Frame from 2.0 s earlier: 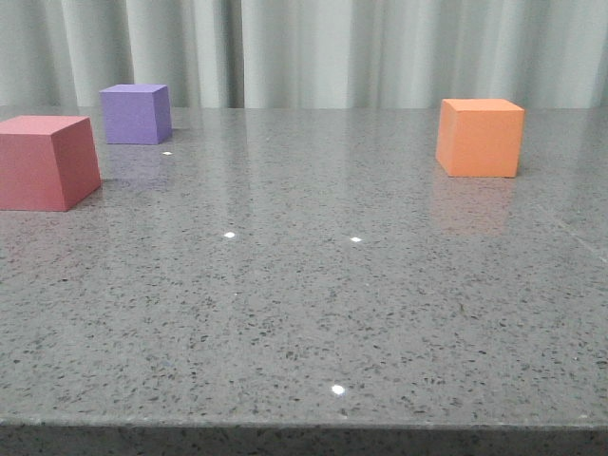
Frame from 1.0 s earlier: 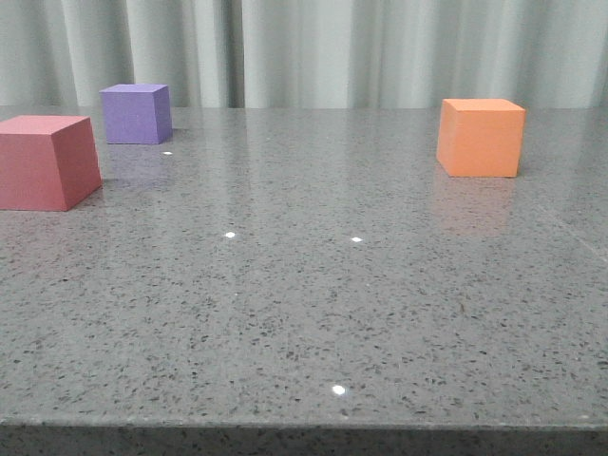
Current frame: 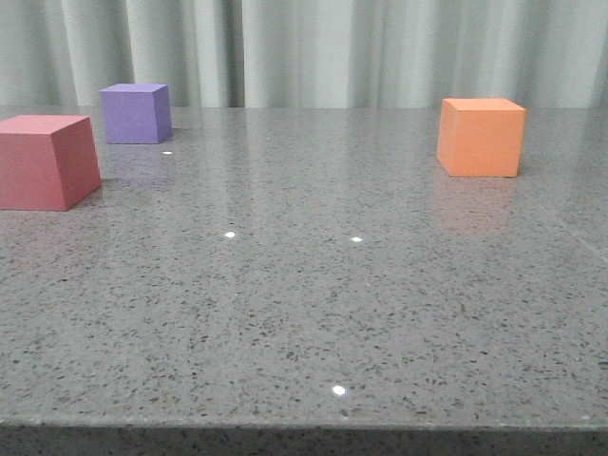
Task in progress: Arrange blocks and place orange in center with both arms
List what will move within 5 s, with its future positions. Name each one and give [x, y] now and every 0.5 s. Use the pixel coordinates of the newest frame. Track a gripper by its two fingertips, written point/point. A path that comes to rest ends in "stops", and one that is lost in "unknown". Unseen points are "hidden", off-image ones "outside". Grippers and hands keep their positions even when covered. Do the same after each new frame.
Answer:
orange block: [481, 137] [481, 137] [481, 137] [482, 137] [484, 136] [458, 101] [365, 68] [283, 116] [285, 132] stops
right gripper: outside [443, 0]/[523, 8] [448, 33]/[529, 40] [453, 80]/[533, 83] [451, 115]/[527, 109] [422, 91]/[499, 82] [328, 58]/[400, 55] [248, 109]/[316, 110] [249, 114]/[322, 114] [272, 65]/[347, 64] [411, 55]/[456, 58]

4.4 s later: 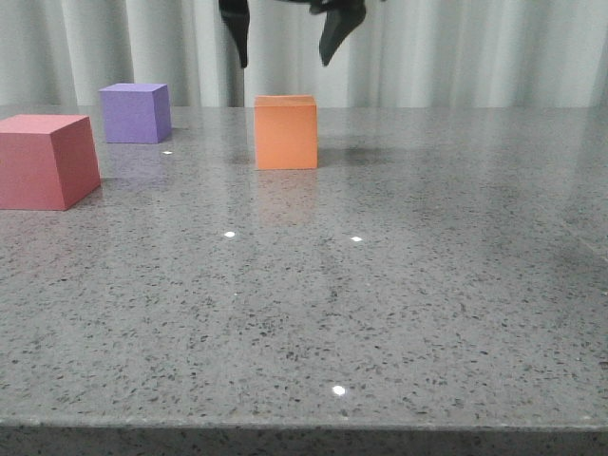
right gripper: [244, 67]/[325, 66] [383, 57]/[434, 59] [523, 47]/[543, 53] outside outside outside outside outside outside outside outside

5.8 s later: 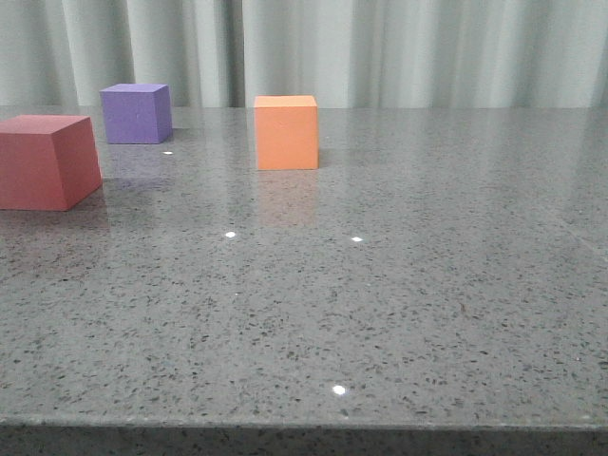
orange block: [285, 132] [285, 132] [285, 132] [285, 132] [285, 132] [283, 132] [281, 131] [236, 27] [151, 34] [74, 68] [94, 117]
left gripper: outside [160, 13]/[261, 0] [198, 32]/[299, 15] [237, 56]/[333, 51] [238, 72]/[331, 72] [243, 102]/[322, 104] [252, 136]/[314, 141] [201, 26]/[272, 34] [113, 31]/[187, 42] [34, 63]/[108, 76] [56, 112]/[127, 124]

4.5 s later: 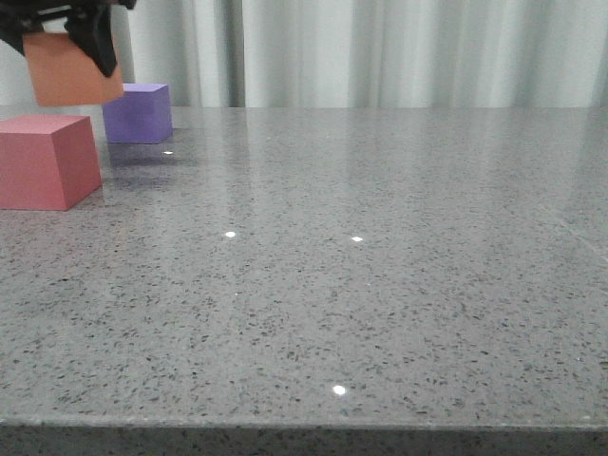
orange block: [74, 68] [94, 117] [98, 129] stops
left gripper: [34, 63]/[108, 76] [56, 112]/[127, 124] [54, 126]/[136, 140] [47, 132]/[144, 148] [9, 26]/[104, 38] outside outside outside outside outside outside

